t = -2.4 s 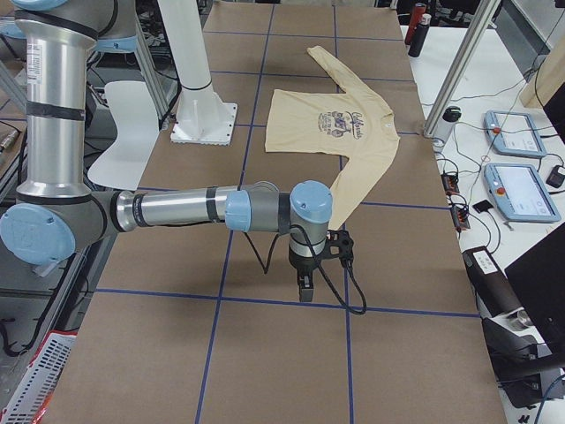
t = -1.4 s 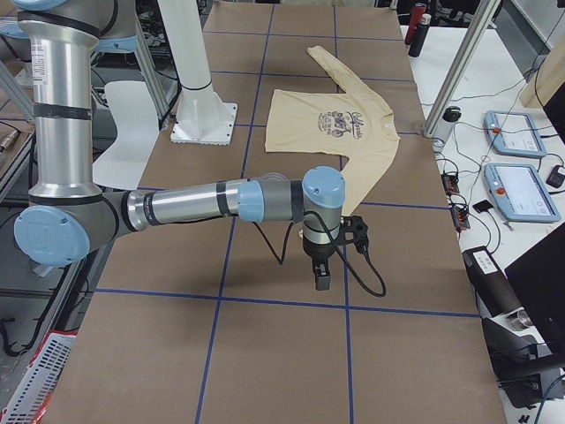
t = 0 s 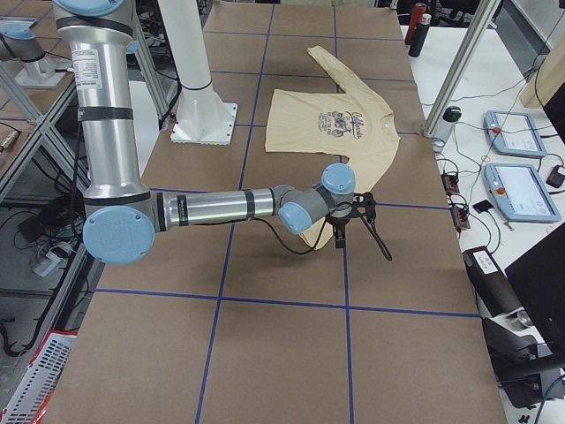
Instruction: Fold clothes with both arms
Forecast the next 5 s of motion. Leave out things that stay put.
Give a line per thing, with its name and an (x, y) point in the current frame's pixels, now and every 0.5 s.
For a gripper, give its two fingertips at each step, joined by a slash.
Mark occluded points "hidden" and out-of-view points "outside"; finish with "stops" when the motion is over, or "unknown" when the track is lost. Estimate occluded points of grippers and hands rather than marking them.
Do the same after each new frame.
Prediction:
robot's right gripper: (335, 219)/(338, 244) (323, 227)/(325, 249) (318, 235)/(320, 254) (318, 239)/(319, 251) (318, 239)/(319, 250) (316, 245)/(316, 249) (319, 236)/(319, 237) (340, 208)/(340, 208) (360, 163)/(360, 164) (365, 120)/(365, 120) (371, 90)/(371, 90)

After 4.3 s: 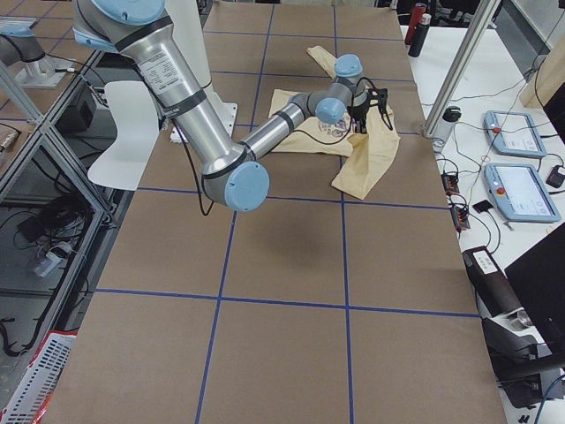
robot's left gripper: outside outside outside outside outside outside (338, 7)/(332, 15) (323, 20)/(319, 27) (314, 32)/(312, 38) (310, 41)/(308, 46) (310, 45)/(308, 49)
robot's right gripper: (364, 133)/(364, 133) (370, 99)/(370, 100) (368, 75)/(368, 76) (359, 67)/(359, 69) (358, 52)/(356, 65) (360, 63)/(357, 76) (356, 96)/(356, 111) (353, 133)/(358, 150) (348, 167)/(356, 187) (346, 178)/(355, 199) (346, 178)/(356, 199)

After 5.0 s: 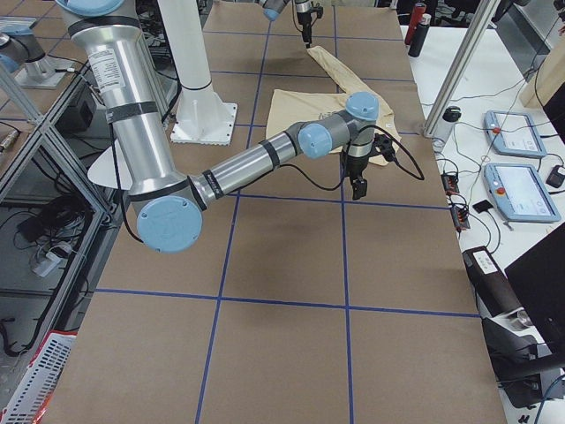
robot's left gripper: (310, 45)/(308, 49) (311, 46)/(309, 51) (311, 48)/(310, 52) (311, 49)/(309, 53) (310, 50)/(309, 53) (309, 51)/(308, 53) (310, 51)/(310, 51) (320, 49)/(320, 49) (340, 48)/(340, 48) (364, 54)/(364, 54) (376, 91)/(376, 91)

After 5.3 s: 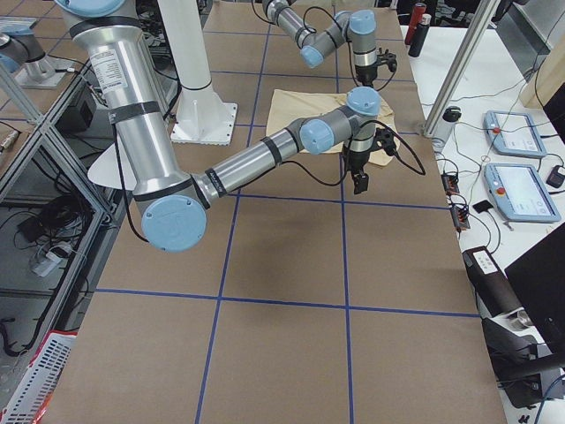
robot's left gripper: (370, 110)/(370, 110) (365, 117)/(369, 123) (354, 106)/(353, 117) (336, 85)/(331, 95) (313, 70)/(305, 78) (291, 79)/(285, 85) (278, 87)/(275, 94) (274, 92)/(272, 97) (274, 91)/(272, 96) (275, 90)/(273, 95) (276, 87)/(274, 93)
robot's right gripper: (348, 172)/(357, 193) (348, 170)/(358, 191) (345, 154)/(351, 174) (320, 133)/(321, 151) (286, 125)/(285, 141) (273, 124)/(271, 140) stops

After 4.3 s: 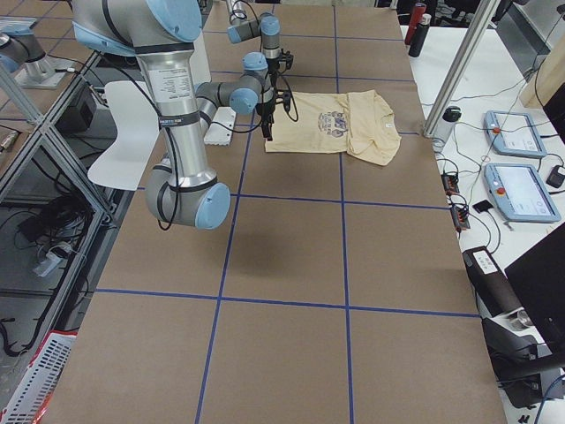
robot's right gripper: (272, 125)/(270, 141) (272, 124)/(270, 140) (271, 124)/(270, 140) (271, 124)/(270, 140) (271, 124)/(270, 140) (271, 124)/(269, 140) (270, 125)/(269, 140) (270, 124)/(269, 140) (270, 125)/(269, 141) (268, 131)/(266, 146) (270, 138)/(268, 152)

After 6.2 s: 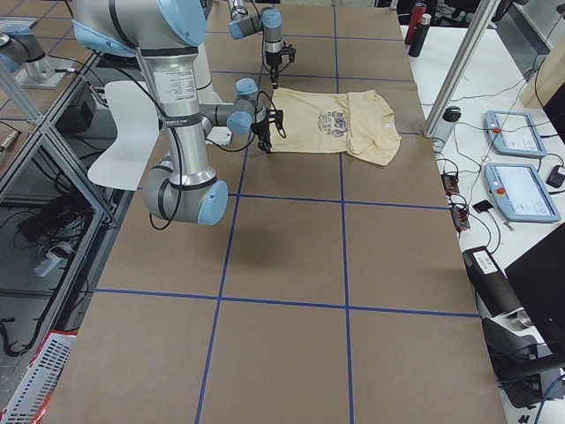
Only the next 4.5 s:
yellow long-sleeve shirt: (335, 125) (335, 125) (335, 125) (332, 122) (312, 116) (306, 117) (310, 121) (314, 124) (316, 125) (319, 126)
robot's left gripper: (276, 90)/(276, 90) (276, 90)/(276, 90) (276, 90)/(276, 90) (272, 85)/(272, 85) (255, 64)/(255, 64) (246, 52)/(246, 52) (276, 67)/(276, 67) (305, 60)/(305, 60) (322, 64)/(322, 64) (331, 79)/(331, 79)
robot's right gripper: (270, 148)/(269, 154) (269, 150)/(268, 152) (269, 150)/(269, 150) (266, 139)/(266, 139) (248, 117)/(248, 117) (237, 109)/(237, 109) (267, 118)/(267, 118) (303, 123)/(303, 123) (324, 123)/(324, 123) (341, 133)/(341, 133)

